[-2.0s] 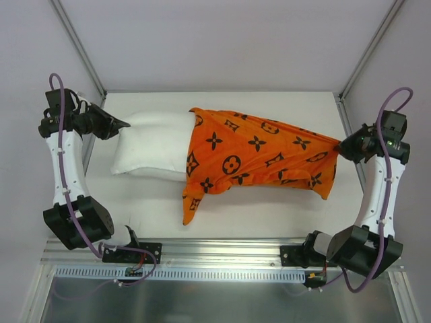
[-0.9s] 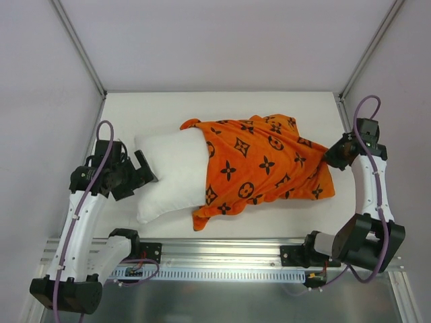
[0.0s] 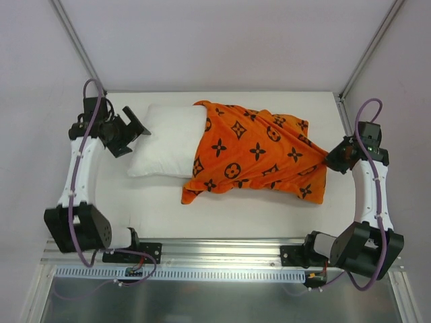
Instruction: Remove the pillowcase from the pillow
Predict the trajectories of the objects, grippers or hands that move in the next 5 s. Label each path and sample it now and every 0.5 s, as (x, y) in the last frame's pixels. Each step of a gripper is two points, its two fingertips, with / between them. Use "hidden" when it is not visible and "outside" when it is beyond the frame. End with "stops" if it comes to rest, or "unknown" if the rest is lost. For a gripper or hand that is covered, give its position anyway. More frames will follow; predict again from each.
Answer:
white pillow: (208, 145) (208, 145) (209, 144) (211, 141) (211, 141) (217, 136) (210, 136) (205, 136) (194, 134) (169, 144) (167, 141)
orange patterned pillowcase: (252, 151) (251, 151) (251, 150) (251, 148) (251, 148) (250, 146) (244, 146) (239, 142) (235, 138) (231, 152) (242, 146)
robot's left gripper: (131, 149)/(149, 132) (141, 184)/(158, 166) (154, 176)/(167, 157) (160, 163)/(172, 147) (157, 166)/(168, 150) (170, 146)/(171, 145) (158, 137)/(159, 136) (155, 139)/(156, 138) (139, 126)/(140, 125) (110, 127)/(110, 126) (101, 115)/(101, 114)
robot's right gripper: (324, 163)/(324, 163) (318, 161)/(318, 161) (318, 161)/(318, 161) (317, 161)/(317, 161) (315, 162)/(315, 162) (306, 161)/(321, 173) (278, 189)/(300, 196) (282, 194)/(282, 194) (305, 147)/(305, 147) (320, 169)/(320, 169) (360, 131)/(361, 132)

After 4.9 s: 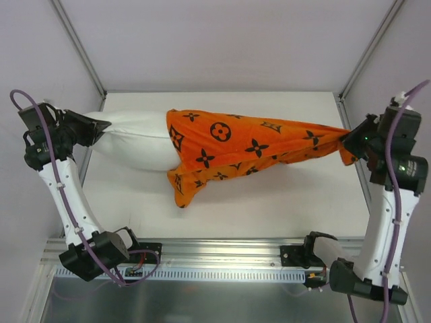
white pillow: (167, 141) (170, 139) (183, 123) (194, 110) (194, 111) (194, 112) (195, 114) (182, 123) (175, 146) (172, 154) (175, 154)
orange patterned pillowcase: (241, 146) (244, 142) (239, 127) (235, 115) (236, 117) (237, 117) (236, 120) (241, 129) (247, 148) (245, 167) (247, 170)
robot's left gripper: (106, 123)/(107, 122) (99, 104)/(100, 102) (112, 123)/(125, 103) (124, 138)/(142, 122) (129, 149)/(145, 130) (127, 148)/(142, 129) (139, 141)/(152, 131) (121, 131)/(122, 130) (102, 139)/(102, 138) (98, 150)/(107, 129) (123, 135)/(143, 121)
robot's right gripper: (344, 139)/(345, 139) (361, 123)/(362, 124) (314, 121)/(335, 136) (276, 149)/(298, 153) (265, 152)/(285, 150) (279, 155)/(279, 155) (284, 158)/(284, 158) (321, 153)/(321, 153) (353, 159)/(353, 159) (312, 146)/(331, 161) (233, 129)/(257, 129)

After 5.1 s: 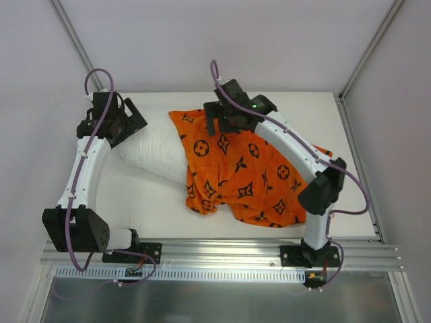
white pillow: (176, 153) (169, 151) (176, 156) (176, 153) (161, 145) (128, 154) (130, 152) (130, 152) (130, 152) (138, 157) (150, 164)
orange patterned pillowcase: (247, 170) (251, 172) (257, 176) (261, 173) (259, 164) (225, 172) (226, 173) (226, 173) (226, 173) (235, 165) (254, 159)
robot's left gripper: (124, 137)/(145, 124) (106, 135)/(130, 120) (149, 130)/(174, 123) (164, 133)/(165, 132) (130, 122)/(131, 121) (113, 125)/(113, 124) (115, 125)/(115, 124) (115, 126)/(116, 126) (115, 127)/(115, 126) (116, 131)/(116, 130) (116, 135)/(117, 134)
robot's right gripper: (212, 132)/(235, 128) (222, 140)/(222, 140) (244, 136)/(244, 136) (262, 138)/(262, 138) (299, 127)/(299, 127) (317, 128)/(319, 129) (254, 176)/(277, 176) (241, 191)/(264, 187) (225, 216)/(246, 207) (274, 177)/(274, 177) (331, 176)/(331, 176)

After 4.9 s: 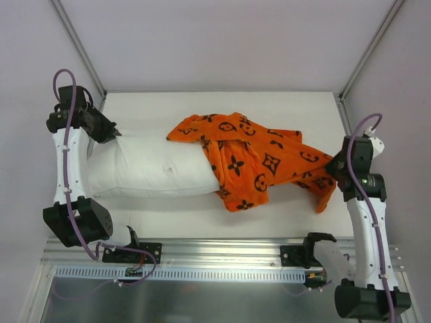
white pillow: (151, 164) (148, 164) (142, 161) (141, 160) (141, 160) (141, 161) (139, 165) (140, 160) (140, 156) stops
orange patterned pillowcase: (255, 157) (251, 163) (248, 173) (248, 177) (248, 178) (249, 179) (257, 180) (294, 185) (303, 175) (303, 177) (293, 163)
robot's left gripper: (117, 134)/(118, 133) (107, 134)/(107, 133) (111, 126)/(111, 126) (118, 123)/(119, 123) (117, 127)/(118, 126) (117, 127)/(117, 126) (106, 133)/(106, 132) (92, 137)/(92, 136) (96, 124)/(113, 106) (135, 146)/(159, 138) (161, 178)/(166, 176)
robot's right gripper: (332, 166)/(332, 166) (330, 185)/(331, 185) (290, 179)/(313, 189) (265, 123)/(286, 130) (250, 142)/(267, 147) (262, 150)/(262, 150) (314, 149)/(314, 149) (357, 146)/(357, 146) (315, 109)/(333, 124) (283, 179)/(306, 185) (283, 144)/(283, 144)

